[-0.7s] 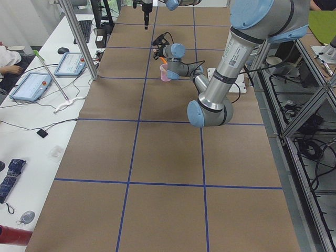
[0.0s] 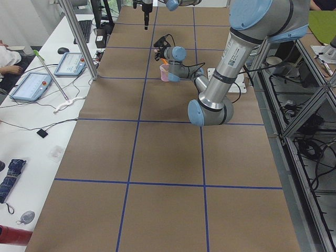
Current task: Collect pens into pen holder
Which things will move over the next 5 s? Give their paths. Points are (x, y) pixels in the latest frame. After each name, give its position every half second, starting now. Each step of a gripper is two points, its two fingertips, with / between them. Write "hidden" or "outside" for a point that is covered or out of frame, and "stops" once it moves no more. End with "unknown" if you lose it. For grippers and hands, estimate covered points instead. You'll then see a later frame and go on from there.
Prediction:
orange pen: (165, 62) (165, 65) (166, 68) hidden hidden hidden hidden (166, 69) stops
robot's left gripper: (156, 54)/(158, 52) (156, 55)/(162, 50) (154, 58)/(162, 50) (148, 67)/(156, 60) (139, 88)/(149, 82) (127, 127)/(140, 117) (132, 164)/(143, 147) (146, 188)/(153, 168) (151, 189)/(156, 169) (153, 194)/(158, 174) (155, 196)/(160, 176)
robot's right gripper: (146, 30)/(146, 24) (146, 30)/(146, 25) (146, 30)/(146, 24) (144, 21)/(143, 15) (149, 9)/(147, 4) (158, 1)/outside (164, 1)/outside stops

